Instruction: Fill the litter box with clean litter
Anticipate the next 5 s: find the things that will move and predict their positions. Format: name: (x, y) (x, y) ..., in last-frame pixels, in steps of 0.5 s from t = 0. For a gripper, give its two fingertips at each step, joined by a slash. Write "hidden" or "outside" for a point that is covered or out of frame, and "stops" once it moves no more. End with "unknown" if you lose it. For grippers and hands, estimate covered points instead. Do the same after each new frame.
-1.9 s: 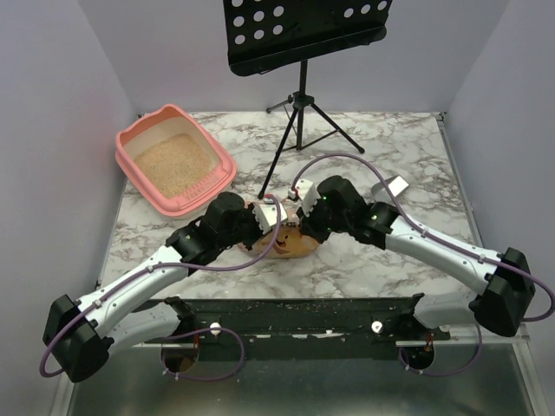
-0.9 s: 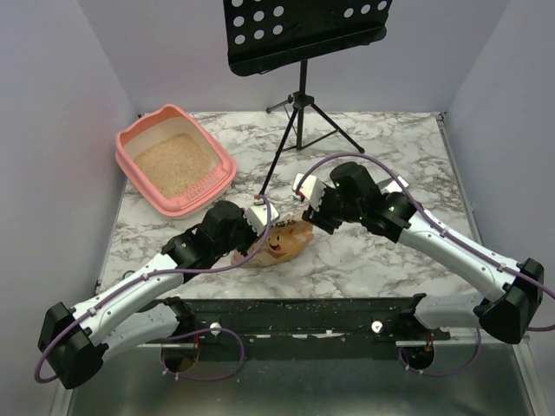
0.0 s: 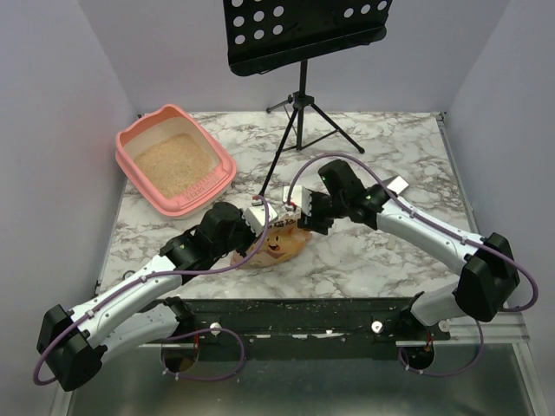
orange cat litter bag: (274, 240) (276, 242) (290, 239) (291, 238) (292, 237) (292, 237) (292, 237) (292, 237) (292, 237) (291, 235) (287, 231)
white bag sealing clip: (395, 230) (395, 230) hidden hidden (395, 230) (395, 230) (395, 229) (394, 228) (395, 216) (382, 194) (327, 197)
robot's left gripper: (260, 232)/(260, 232) (261, 232)/(261, 232) (281, 233)/(281, 233) (280, 236)/(280, 236) (280, 234)/(280, 234) (280, 233)/(280, 233) (280, 234)/(280, 234) (280, 234)/(280, 234) (281, 230)/(282, 232) (286, 206)/(292, 218) (283, 171)/(290, 176)
robot's right gripper: (304, 228)/(304, 210) (310, 226)/(310, 226) (329, 233)/(329, 233) (340, 206)/(363, 194) (399, 192)/(417, 201) (403, 216)/(416, 227) (402, 221)/(412, 230) (402, 225)/(402, 225) (409, 216)/(409, 216) (392, 189)/(392, 189) (343, 191)/(343, 191)

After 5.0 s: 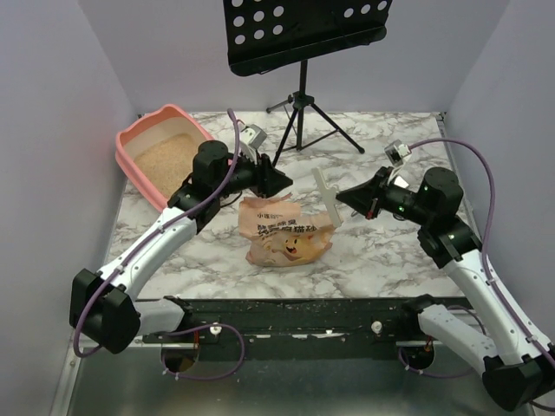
white bag sealing clip: (327, 197) (312, 197) (304, 196) (302, 198) (304, 207) (304, 210) (304, 208) (309, 202) (313, 197) (307, 202) (304, 202)
robot's left gripper: (286, 175)/(293, 179) (299, 180)/(302, 185) (302, 182)/(303, 186) (300, 187)/(300, 187) (305, 199)/(305, 199) (306, 203)/(306, 203) (301, 203)/(303, 213) (281, 216)/(288, 227) (271, 225)/(278, 237) (272, 229)/(272, 229) (272, 229)/(272, 229)
robot's right gripper: (338, 194)/(338, 194) (323, 193)/(323, 193) (314, 192)/(314, 192) (314, 202)/(318, 194) (317, 206)/(324, 190) (313, 214)/(317, 199) (322, 200)/(322, 200) (328, 197)/(328, 197) (324, 196)/(324, 196) (317, 200)/(317, 200) (313, 199)/(313, 199)

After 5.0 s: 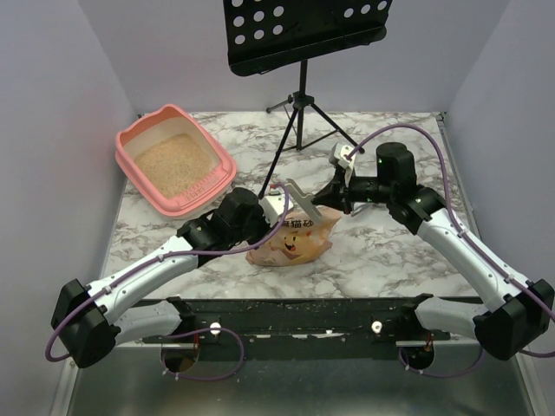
orange cat litter bag: (291, 236) (291, 236) (290, 237) (285, 238) (282, 239) (282, 239) stops
white bag sealing clip: (304, 202) (300, 205) (302, 215) (298, 216) (295, 217) (295, 215) (295, 217) (297, 220) (298, 225) (296, 231) (296, 227)
robot's right gripper: (313, 199)/(313, 199) (308, 205)/(308, 205) (310, 210)/(310, 210) (315, 212)/(315, 212) (302, 218)/(303, 211) (303, 221)/(305, 206) (297, 216)/(297, 214) (302, 215)/(302, 215) (305, 223)/(305, 223) (304, 230)/(304, 230) (305, 238)/(307, 215)

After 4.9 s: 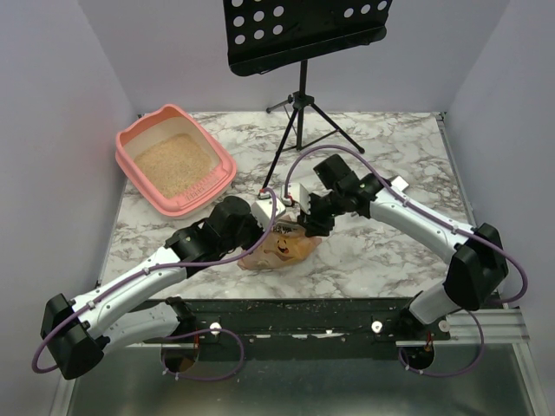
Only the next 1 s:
robot's left gripper: (264, 229)/(264, 229) (258, 216)/(268, 228) (247, 176)/(273, 195)
robot's right gripper: (305, 236)/(306, 223) (306, 209)/(319, 179) (318, 175)/(348, 161)

